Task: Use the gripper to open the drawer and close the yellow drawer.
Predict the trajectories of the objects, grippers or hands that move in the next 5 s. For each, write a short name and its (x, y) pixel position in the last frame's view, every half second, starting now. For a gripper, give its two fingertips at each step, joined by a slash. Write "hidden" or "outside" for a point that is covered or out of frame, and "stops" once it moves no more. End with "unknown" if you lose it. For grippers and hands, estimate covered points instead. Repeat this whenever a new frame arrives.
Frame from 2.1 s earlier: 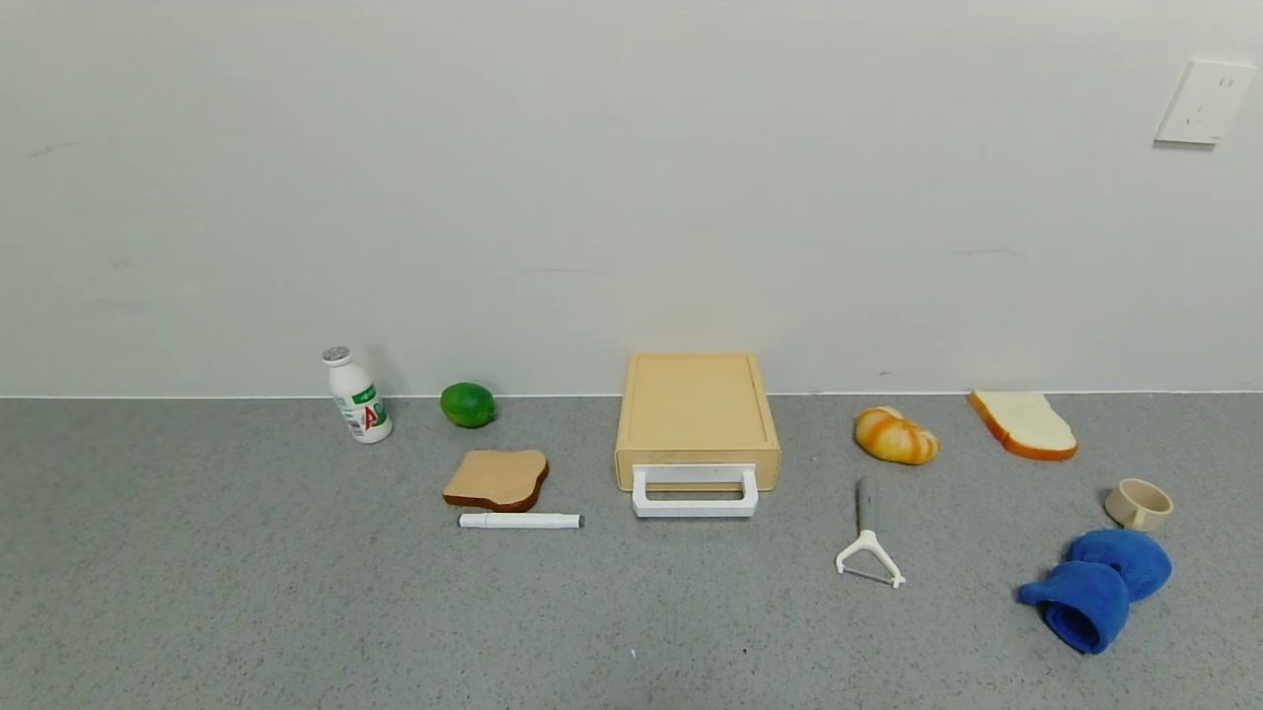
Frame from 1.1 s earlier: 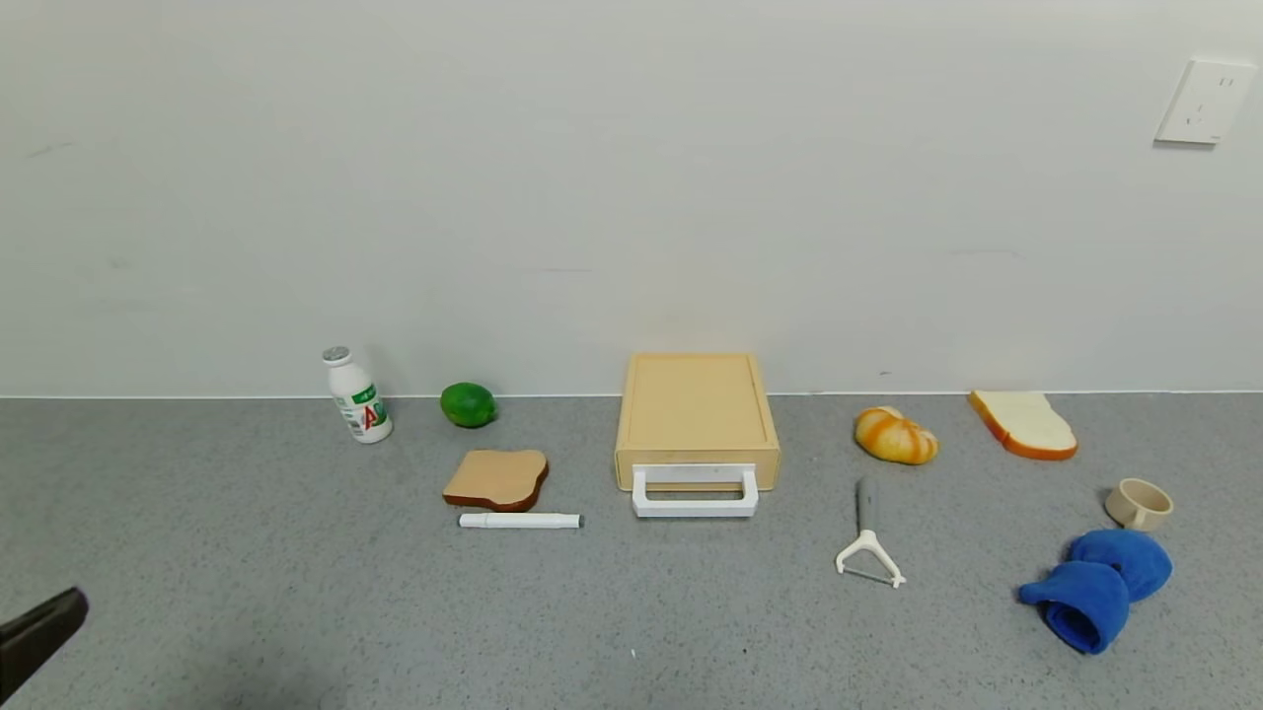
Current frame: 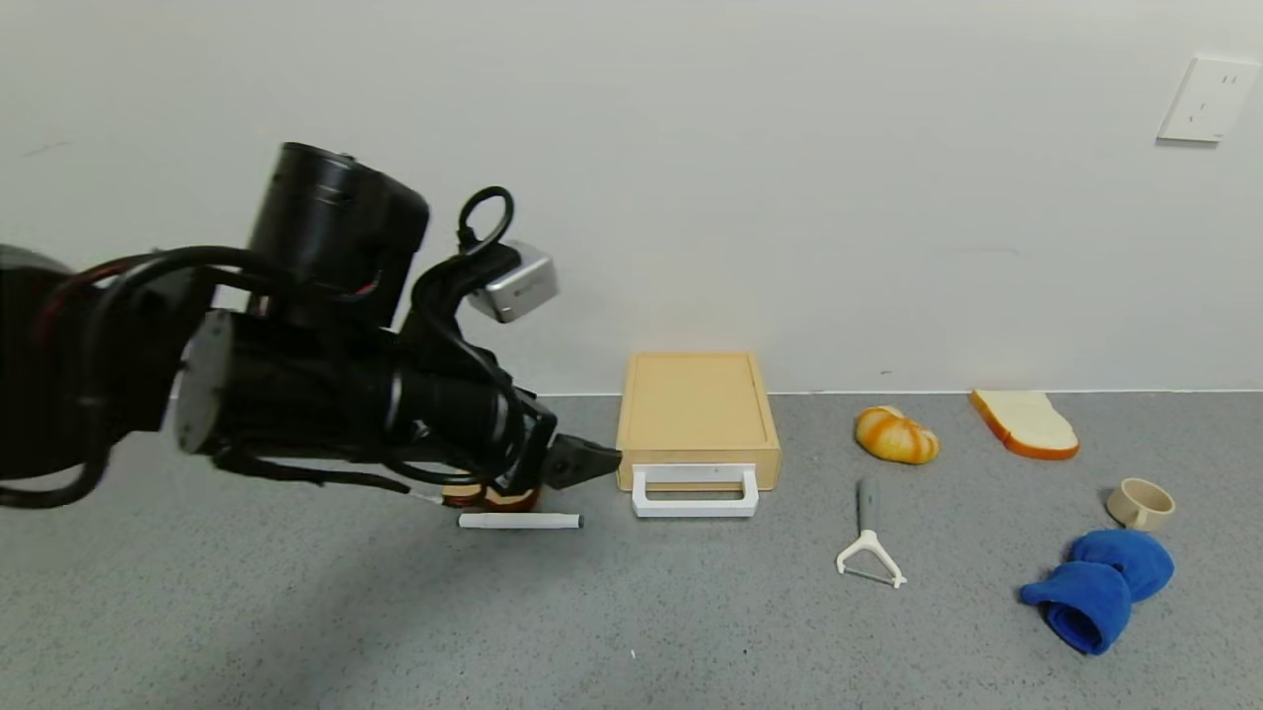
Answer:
robot's left gripper: (542, 409)/(624, 465) (647, 417)/(716, 480) (689, 441)/(739, 513) (701, 455)/(731, 506) (708, 496)/(710, 500) (713, 492)/(715, 496) (716, 495)/(718, 499) (716, 493)/(718, 497) (715, 500)/(716, 504) (714, 512)/(715, 516) (713, 529)/(715, 533)

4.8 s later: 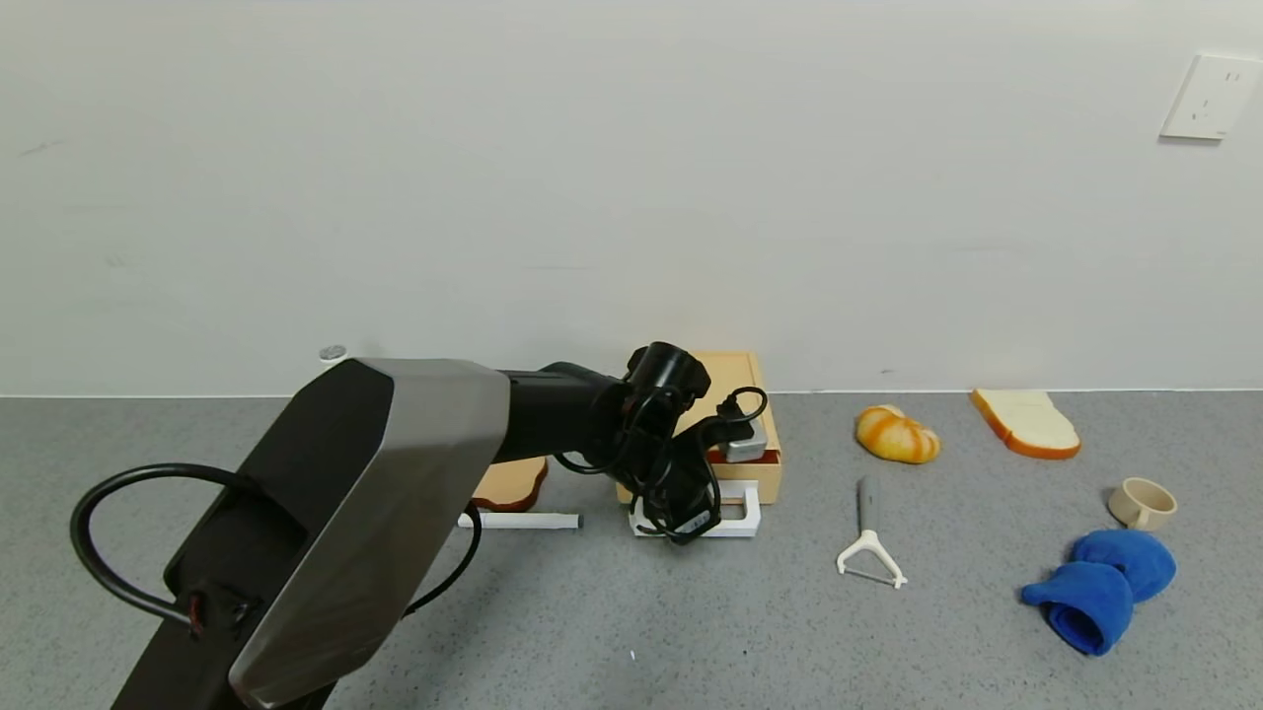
yellow drawer with white handle: (699, 448) (699, 462) (700, 473) (701, 490) (702, 514) (703, 535) (704, 550) stops
robot's left gripper: (714, 519)/(715, 523) (717, 537)/(719, 540) (724, 556)/(726, 560) (719, 581)/(721, 585) (723, 609)/(726, 614) (723, 635)/(725, 639) (726, 652)/(729, 657) (729, 644)/(732, 649) (710, 553)/(714, 558) (640, 447)/(645, 451) (551, 424)/(556, 427)

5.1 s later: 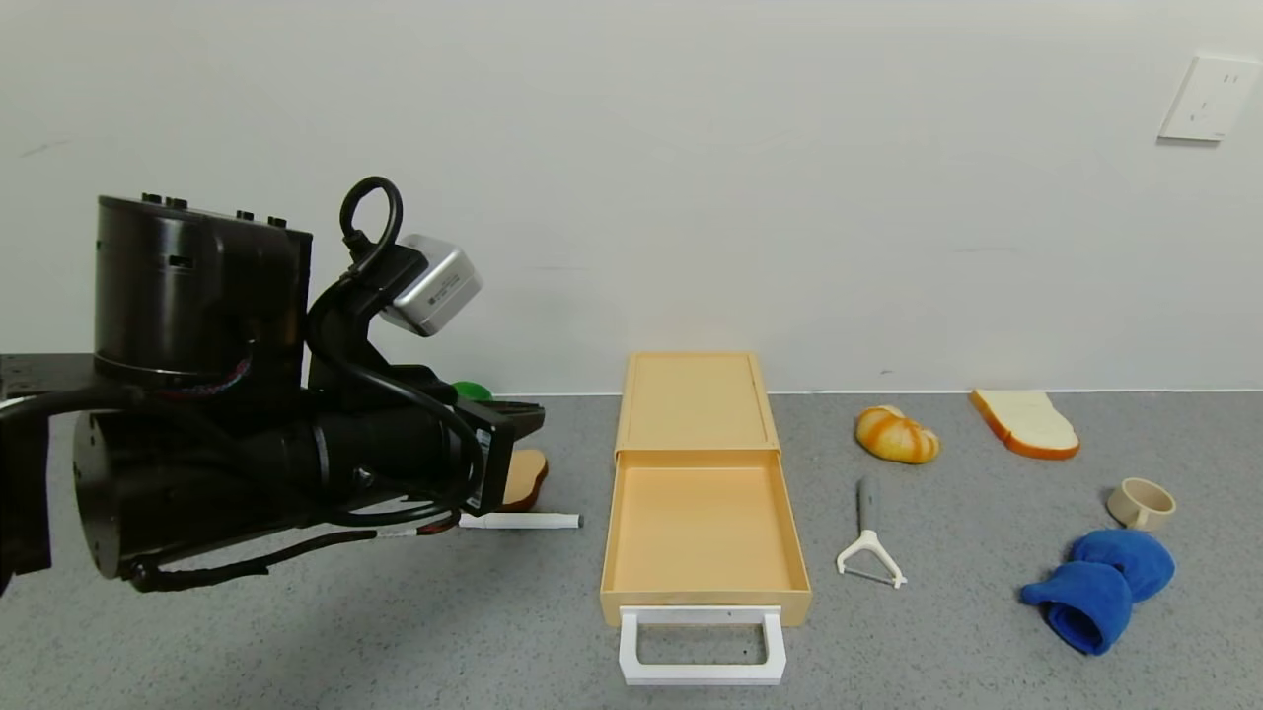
yellow drawer with white handle: (705, 554) (705, 554) (705, 554) (705, 554) (705, 554) (705, 554) (705, 554) (705, 554) (705, 552) (704, 536) (702, 513)
robot's left gripper: (540, 423)/(545, 426) (531, 437)/(537, 440) (528, 485)/(534, 488) (577, 556)/(582, 558) (643, 636)/(648, 638) (688, 662)/(695, 664) (698, 653)/(703, 654) (695, 637)/(701, 638) (697, 627)/(702, 628) (702, 604)/(707, 605) (698, 579)/(703, 580)

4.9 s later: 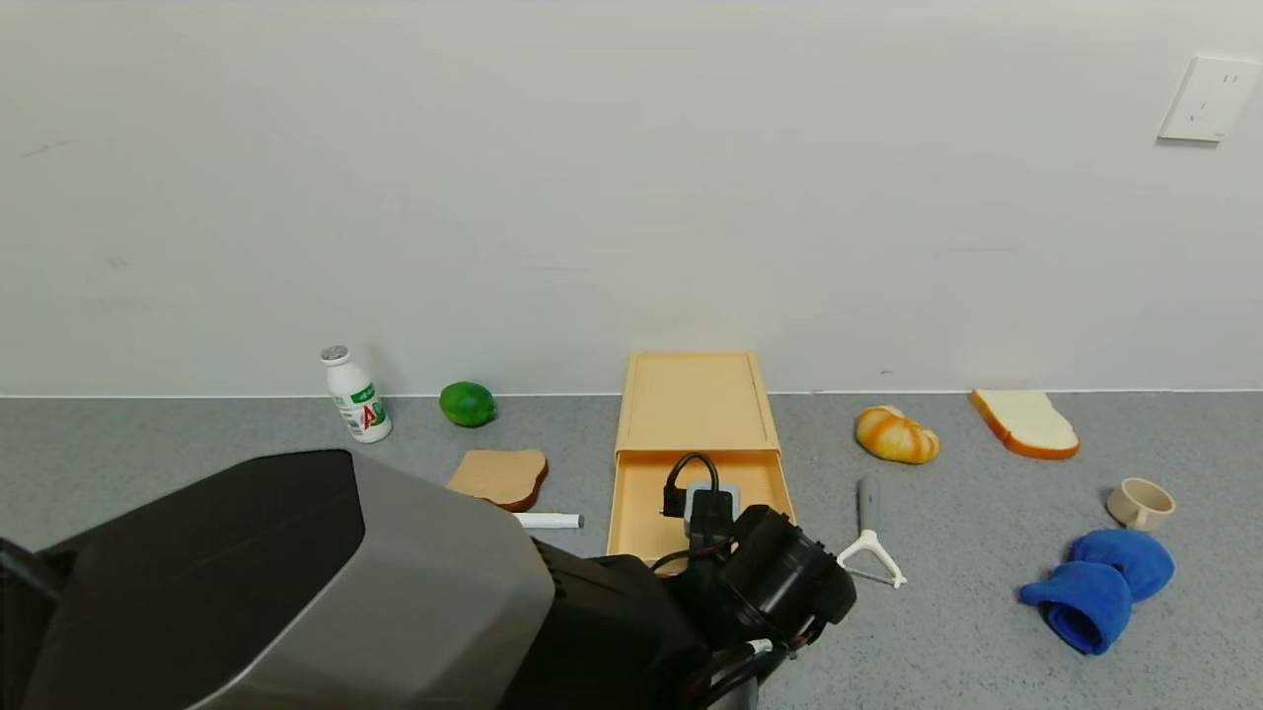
yellow drawer with white handle: (703, 521) (700, 495) (699, 472) (697, 446) (697, 435) stops
robot's left gripper: (699, 587)/(704, 588) (695, 562)/(700, 562) (691, 534)/(696, 534) (684, 491)/(688, 492) (687, 477)/(692, 478) (681, 481)/(685, 482) (654, 453)/(659, 454) (610, 402)/(615, 403) (549, 403)/(599, 407) (473, 433)/(551, 444) (310, 457)/(413, 477)

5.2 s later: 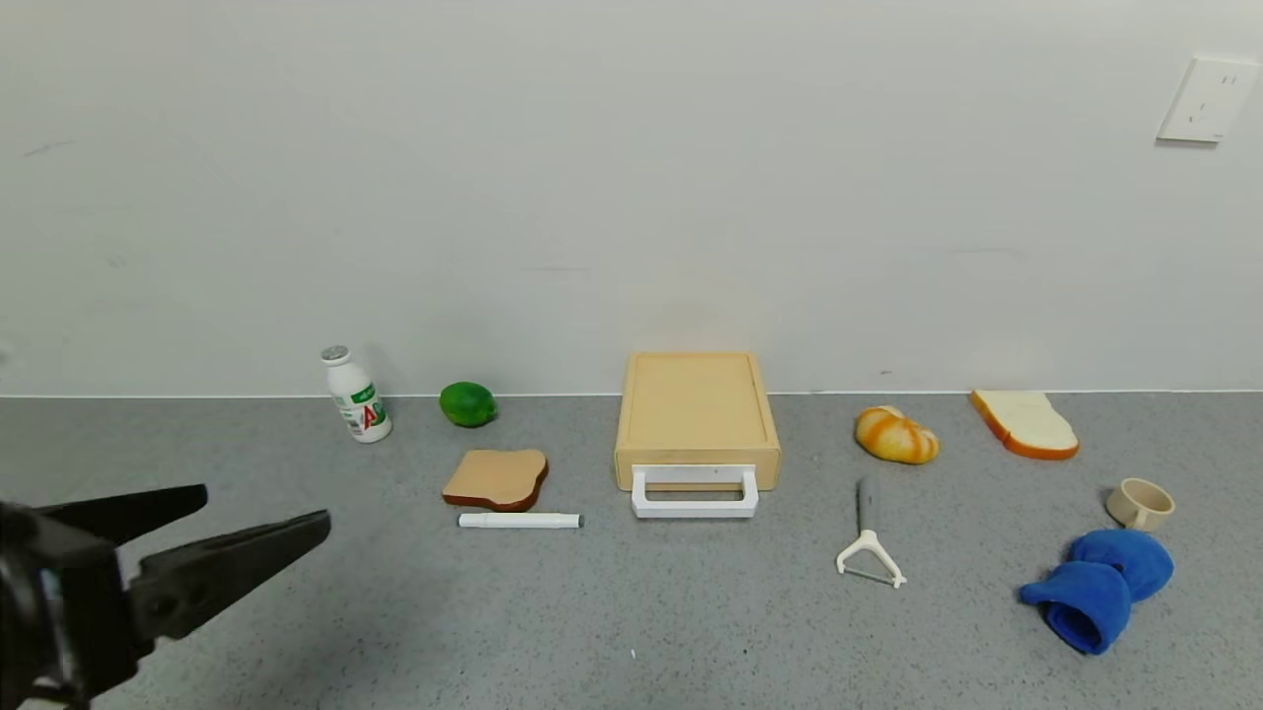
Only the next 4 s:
robot's left gripper: (227, 501)/(339, 529) outside/(112, 620) outside outside outside outside outside outside outside

